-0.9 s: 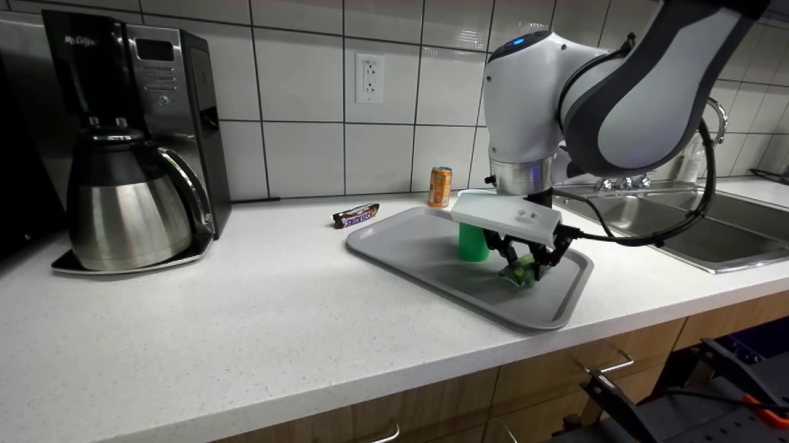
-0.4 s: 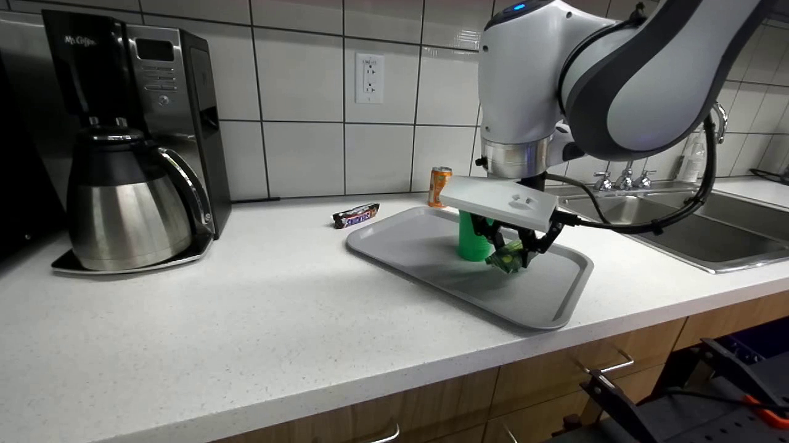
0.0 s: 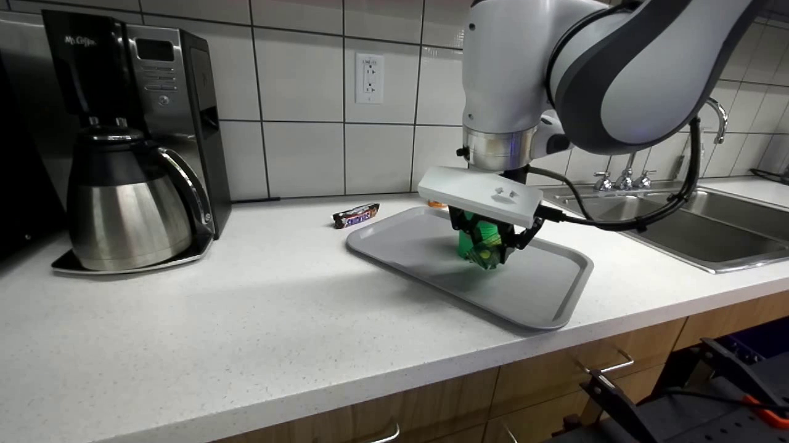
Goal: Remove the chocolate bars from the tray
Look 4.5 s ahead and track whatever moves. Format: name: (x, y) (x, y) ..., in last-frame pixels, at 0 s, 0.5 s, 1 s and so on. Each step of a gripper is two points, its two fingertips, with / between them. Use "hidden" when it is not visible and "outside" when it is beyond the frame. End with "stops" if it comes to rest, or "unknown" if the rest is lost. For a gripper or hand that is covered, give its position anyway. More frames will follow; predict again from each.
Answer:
green wrapped snack bar: (487, 251) (459, 250) (423, 242) (383, 251) (348, 265) (340, 271) (333, 278) (330, 283) (330, 286) (330, 289)
gripper: (501, 259)/(478, 251) (474, 258)/(451, 250) (438, 250)/(414, 242) (397, 258)/(373, 251) (364, 271)/(340, 265) (348, 279)/(323, 273) (343, 282)/(318, 277) (350, 281)/(304, 272) (351, 270)/(295, 258) (352, 246)/(294, 234)

